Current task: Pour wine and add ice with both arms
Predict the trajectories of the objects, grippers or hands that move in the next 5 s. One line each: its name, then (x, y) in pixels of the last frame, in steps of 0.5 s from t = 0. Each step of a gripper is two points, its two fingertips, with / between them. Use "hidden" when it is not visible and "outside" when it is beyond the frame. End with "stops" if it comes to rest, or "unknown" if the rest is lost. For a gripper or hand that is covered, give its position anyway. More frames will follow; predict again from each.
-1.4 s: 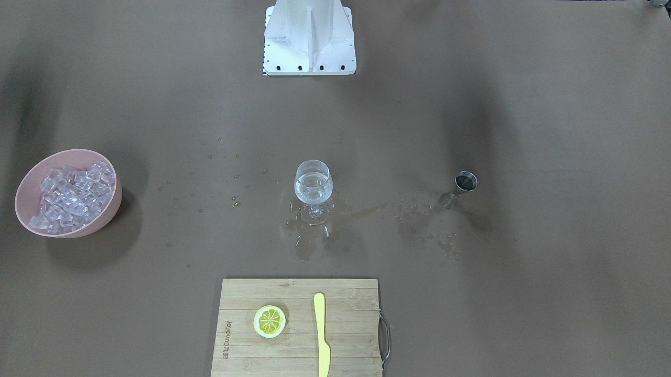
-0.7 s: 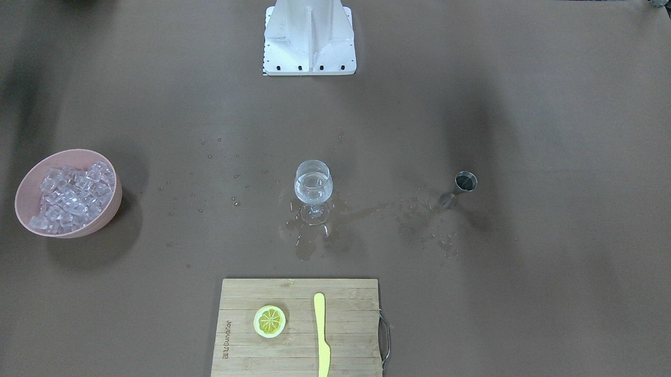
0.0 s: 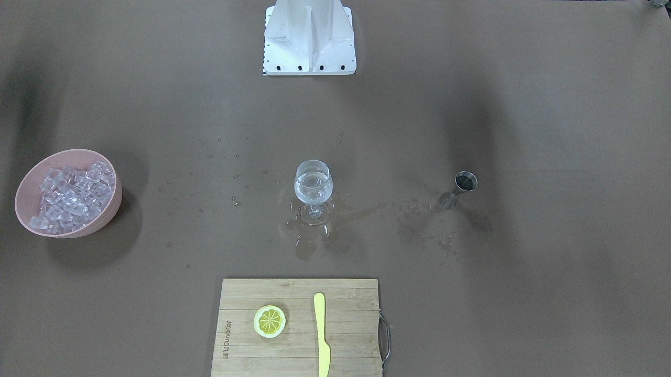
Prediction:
robot's left gripper: outside outside outside outside outside outside/(670, 139) (596, 137)/(559, 143) (526, 130)/(489, 139) (466, 117)/(432, 129) (457, 123)/(427, 138) (454, 135)/(425, 151)

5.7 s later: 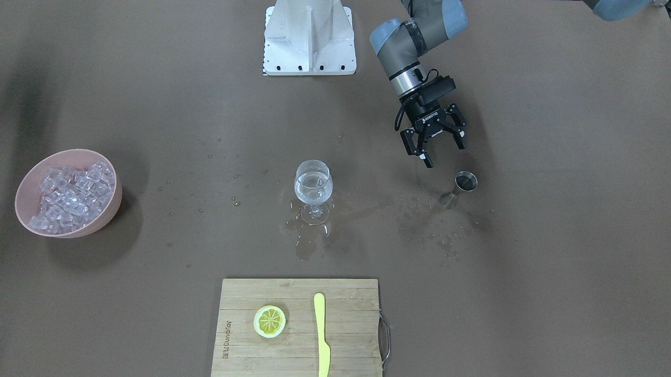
steel jigger: (458, 190) (458, 190) (458, 190) (457, 189) (456, 188) (454, 186) (443, 171) (426, 156) (392, 137) (367, 123) (344, 110)
robot's left gripper: (462, 150)/(432, 167) (464, 159)/(434, 177) (469, 178)/(441, 197) (475, 186)/(447, 205) (472, 196)/(454, 208) (459, 203)/(450, 208) (458, 195)/(447, 200) (434, 181)/(421, 185) (389, 161)/(375, 164) (363, 137)/(348, 139) (344, 131)/(329, 132)

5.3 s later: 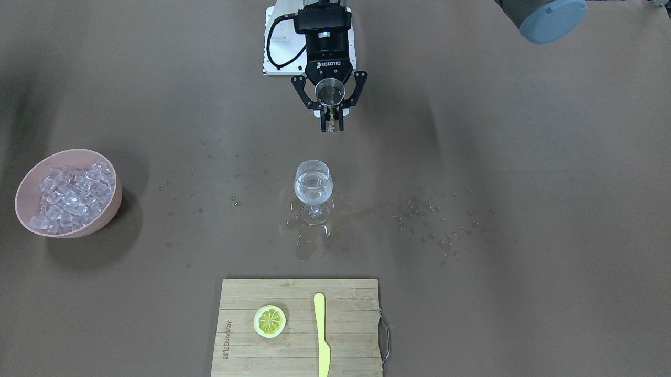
steel jigger: (330, 103) (329, 105) (328, 107) (335, 112) (341, 116) (341, 116) (337, 117) (340, 113) (344, 107) stops
robot's left gripper: (340, 132)/(325, 133) (340, 132)/(326, 133) (341, 131)/(328, 132) (354, 133)/(340, 135) (362, 129)/(350, 131) (368, 127)/(356, 130) (364, 124)/(352, 128) (368, 125)/(357, 129) (375, 111)/(364, 116) stops

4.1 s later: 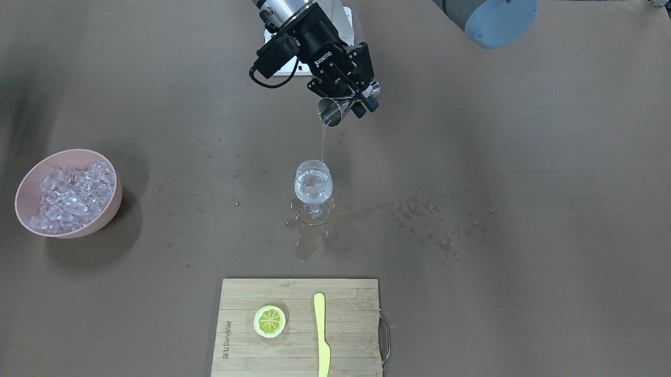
steel jigger: (345, 106) (345, 105) (346, 103) (344, 103) (339, 103) (338, 104) (376, 106) (414, 108) (469, 127) (500, 139) (518, 149)
robot's left gripper: (375, 110)/(364, 115) (373, 114)/(363, 120) (377, 109)/(367, 116) (379, 105)/(370, 112) (376, 103)/(367, 110) (364, 110)/(354, 117) (378, 104)/(365, 111) (443, 124)/(425, 130) (485, 146)/(467, 151) (504, 163)/(488, 167) (528, 180)/(513, 185)

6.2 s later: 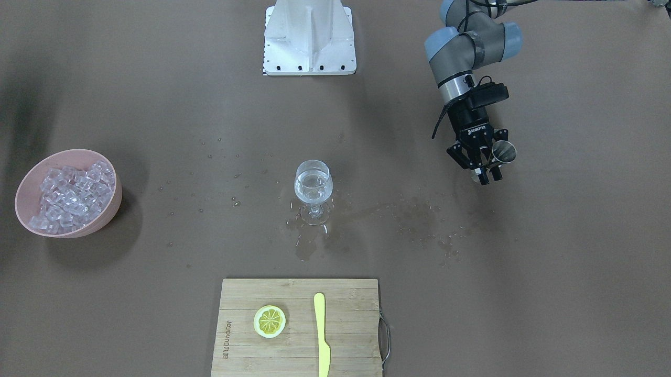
steel jigger: (496, 159) (485, 164) (465, 165) (453, 166) (448, 166) stops
robot's left gripper: (496, 182)/(485, 186) (488, 185)/(478, 188) (466, 184)/(455, 188) (453, 184)/(443, 187) (450, 185)/(440, 188) (451, 186)/(441, 189) (459, 180)/(431, 188) (460, 176)/(428, 185) (457, 162)/(424, 170) (451, 140)/(418, 146) (454, 110)/(419, 114)

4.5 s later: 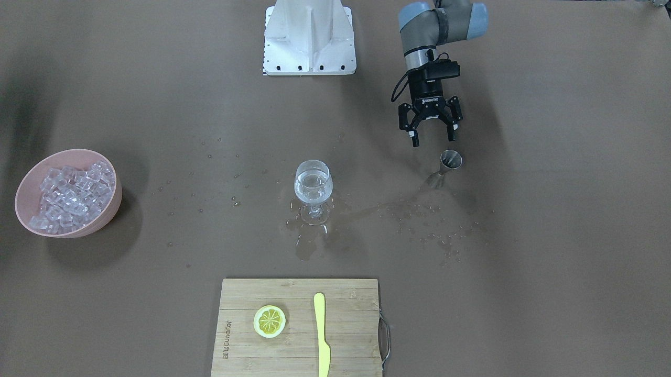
robot's left gripper: (451, 142)/(417, 147) (454, 112)/(419, 116) (465, 78)/(425, 82) (497, 102)/(452, 106) (589, 150)/(535, 153) (628, 171)/(572, 175) stops
robot's right gripper: outside outside outside outside (30, 169)/outside (77, 185)/(30, 201) (92, 190)/(49, 207) (101, 185)/(61, 202) (93, 183)/(52, 201) (86, 186)/(53, 200) (82, 190)/(62, 198)

